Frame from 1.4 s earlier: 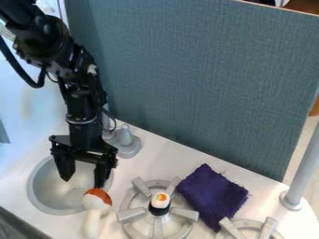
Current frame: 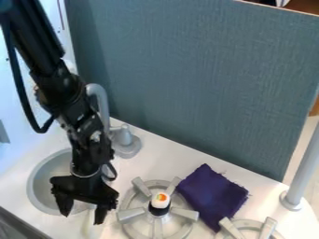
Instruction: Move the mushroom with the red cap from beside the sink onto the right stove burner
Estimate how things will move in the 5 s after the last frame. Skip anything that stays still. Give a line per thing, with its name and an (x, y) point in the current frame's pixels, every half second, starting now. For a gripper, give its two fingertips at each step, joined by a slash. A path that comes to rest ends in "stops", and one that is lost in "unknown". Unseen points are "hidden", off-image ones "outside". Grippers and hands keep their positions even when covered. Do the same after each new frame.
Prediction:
red-capped toy mushroom: (96, 212) (96, 212) (96, 212) (96, 212) (98, 205) (114, 184) (163, 191) (217, 210) (236, 219) (249, 237) (249, 237)
black robot gripper: (65, 217)/(97, 224) (68, 217)/(100, 225) (70, 225)/(101, 233) (79, 229)/(102, 235) (85, 222)/(103, 228) (102, 200)/(120, 205) (150, 205)/(168, 213) (202, 225)/(221, 233) (219, 232)/(237, 237) (233, 237)/(254, 237) (228, 237)/(259, 237)

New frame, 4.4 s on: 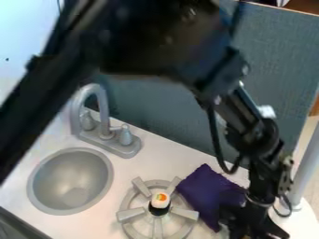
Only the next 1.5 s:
black robot gripper: (234, 237)/(253, 237) (229, 237)/(258, 237) (219, 225)/(255, 228) (202, 190)/(238, 202)

